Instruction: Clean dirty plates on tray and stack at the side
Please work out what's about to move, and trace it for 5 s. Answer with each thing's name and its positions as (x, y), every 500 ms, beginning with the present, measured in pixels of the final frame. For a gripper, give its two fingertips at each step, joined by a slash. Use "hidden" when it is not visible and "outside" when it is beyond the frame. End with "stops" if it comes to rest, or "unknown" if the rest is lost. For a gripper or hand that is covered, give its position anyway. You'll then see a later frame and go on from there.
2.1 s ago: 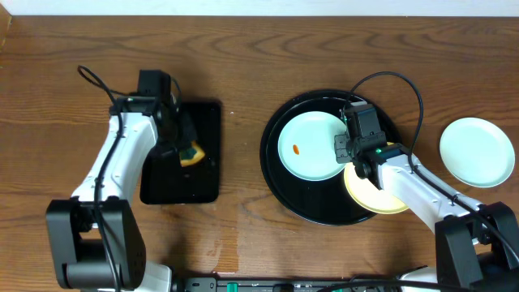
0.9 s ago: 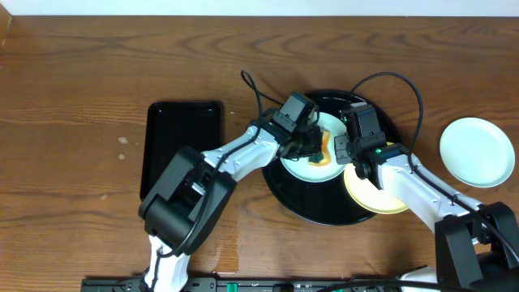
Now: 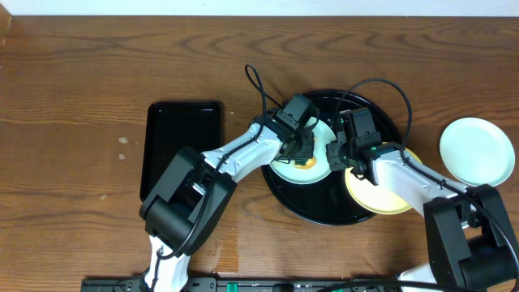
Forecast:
yellow and green sponge: (305, 152) (302, 151) (296, 148) (290, 142) (291, 137) (254, 133) (197, 137) (188, 159) (184, 167) stops
mint green plate: (302, 150) (303, 149) (306, 146) (315, 141) (326, 136) (325, 136) (321, 139) (320, 140) (322, 142) stops
yellow plate: (384, 178) (384, 180) (382, 186) (380, 197) (377, 207) (377, 207) (382, 204) stops
round black tray: (332, 157) (333, 158) (335, 158) (342, 159) (349, 161) stops
robot's left gripper: (300, 149)/(302, 149) (300, 149)/(301, 149) (289, 146)/(291, 146) (279, 137)/(280, 138) (276, 132)/(278, 133) (256, 115)/(258, 115) (170, 136)/(172, 136) (175, 161)/(181, 159) (169, 161)/(187, 156) (163, 164)/(193, 156) (163, 164)/(193, 155)
robot's right gripper: (334, 150)/(339, 149) (336, 142)/(336, 142) (340, 143)/(340, 143) (349, 142)/(349, 142) (372, 141)/(372, 141) (363, 147)/(363, 147) (358, 148)/(367, 149) (358, 132)/(366, 134) (344, 137)/(352, 138) (344, 143)/(353, 144) (359, 144)/(369, 145)

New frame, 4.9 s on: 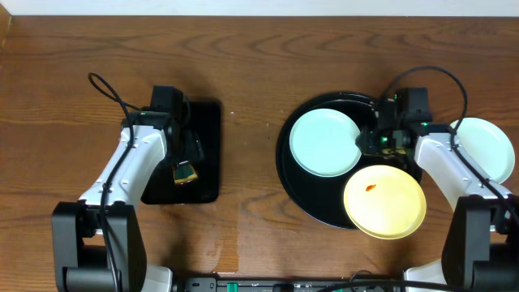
mint green plate: (325, 143) (325, 143) (343, 127) (352, 118) (353, 112) (347, 110) (341, 111) (341, 111) (348, 112) (384, 117) (421, 121)
robot's right gripper: (357, 142)/(367, 143) (359, 147)/(359, 147) (379, 124)/(379, 124) (391, 107)/(391, 107) (386, 103)/(386, 103) (378, 105)/(378, 105) (377, 107)/(377, 107) (378, 107)/(378, 107) (378, 107)/(378, 107) (383, 110)/(383, 110) (444, 124)/(444, 124)

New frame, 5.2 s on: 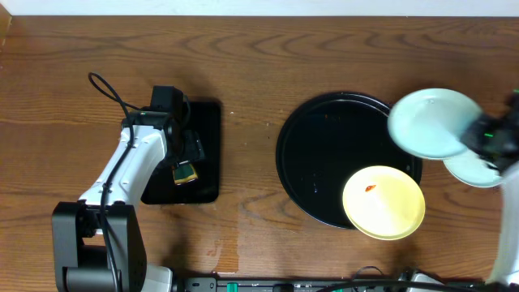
mint green plate: (435, 123) (475, 151) stops
yellow plate: (384, 203) (384, 203) (384, 203) (384, 203) (385, 201) (378, 185) (361, 164) (348, 158) (347, 154) (350, 154) (348, 151)
robot's right gripper: (484, 138)/(484, 138) outside (478, 150)/(487, 167) (415, 173)/(437, 186) (419, 209)/(433, 217) (415, 206)/(415, 206) (399, 156)/(399, 156) (384, 153)/(384, 153) (377, 159)/(389, 161) (385, 157)/(385, 157) (383, 153)/(383, 153)

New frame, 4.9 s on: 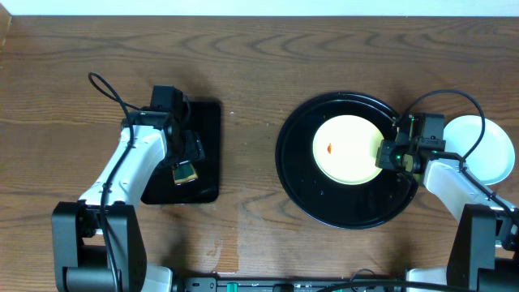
yellow and green sponge: (184, 167) (184, 167) (184, 167) (184, 166) (191, 165) (193, 165) (193, 165) (193, 166) (193, 167) stops
robot's left gripper: (163, 164)/(193, 155) (161, 170)/(193, 163) (170, 159)/(199, 150) (177, 165)/(178, 164) (189, 160)/(192, 159) (186, 164)/(188, 163) (184, 162)/(186, 162) (177, 162)/(189, 158) (188, 167)/(189, 166) (174, 162)/(192, 157) (188, 163)/(189, 163)

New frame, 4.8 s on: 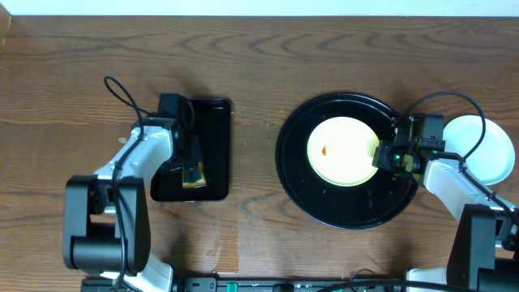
yellow and green sponge: (193, 170) (195, 173) (195, 173) (194, 175) (193, 177) (194, 177) (195, 174) (195, 162) (195, 151) (210, 137) (266, 124)
robot's left gripper: (183, 164)/(189, 162) (181, 164)/(196, 160) (183, 165)/(197, 162) (188, 175)/(200, 174) (182, 165)/(199, 163) (183, 176)/(198, 175) (193, 174)/(195, 174) (193, 158)/(195, 158) (193, 173)/(194, 173) (207, 128)/(209, 128) (263, 120)/(265, 120)

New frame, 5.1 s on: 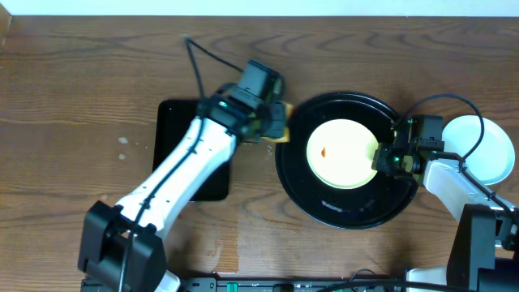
yellow and green sponge: (278, 122) (326, 149) (340, 147) (338, 147) (323, 144) (284, 132) (240, 120) (207, 124) (190, 155) (187, 163) (188, 165)
yellow plate: (343, 154) (344, 152) (344, 152) (344, 152) (343, 152) (346, 151) (350, 149) (354, 151) (358, 159) (361, 162) (364, 164)
robot's left gripper: (278, 118)/(280, 118) (328, 144)/(330, 145) (342, 143)/(344, 143) (335, 146)/(336, 146) (312, 141)/(313, 142) (299, 123)/(300, 123) (276, 107)/(278, 108) (183, 124)/(185, 123) (180, 154)/(184, 153) (170, 156)/(196, 149) (167, 156)/(198, 149)
robot's right gripper: (378, 158)/(378, 158) (378, 159)/(378, 159) (378, 159)/(378, 159) (378, 160)/(378, 160) (377, 160)/(377, 160) (376, 161)/(376, 161) (382, 158)/(382, 158) (389, 145)/(389, 145) (390, 142)/(390, 142) (380, 140)/(380, 140) (409, 149)/(418, 151)

